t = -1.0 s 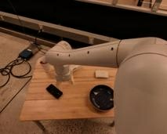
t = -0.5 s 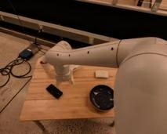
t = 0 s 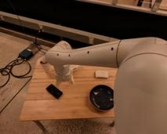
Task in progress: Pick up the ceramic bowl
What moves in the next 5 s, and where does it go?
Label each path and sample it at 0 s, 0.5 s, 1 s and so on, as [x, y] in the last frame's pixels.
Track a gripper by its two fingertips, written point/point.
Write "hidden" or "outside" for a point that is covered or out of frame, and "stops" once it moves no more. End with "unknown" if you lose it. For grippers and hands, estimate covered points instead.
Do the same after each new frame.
robot's right gripper: [59, 88]/[75, 86] [59, 88]/[75, 86] [59, 88]/[75, 86] [59, 88]/[75, 86] [59, 88]/[75, 86] [66, 86]/[81, 85] [73, 87]/[87, 86] [78, 89]/[92, 89] [81, 90]/[94, 91] [83, 91]/[96, 93] [85, 92]/[97, 94]

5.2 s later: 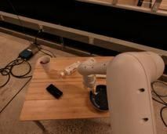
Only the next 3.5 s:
black ceramic bowl: [103, 98] [101, 96] [102, 93] [101, 91] [100, 89] [97, 87] [96, 86] [96, 85]
robot's right gripper: [87, 92]/[95, 94] [91, 92]/[92, 92] [91, 90]/[92, 90] [89, 89]/[90, 89] [86, 87]/[87, 87] [85, 86]/[86, 86] [84, 85]/[85, 85] [83, 85]/[84, 85]

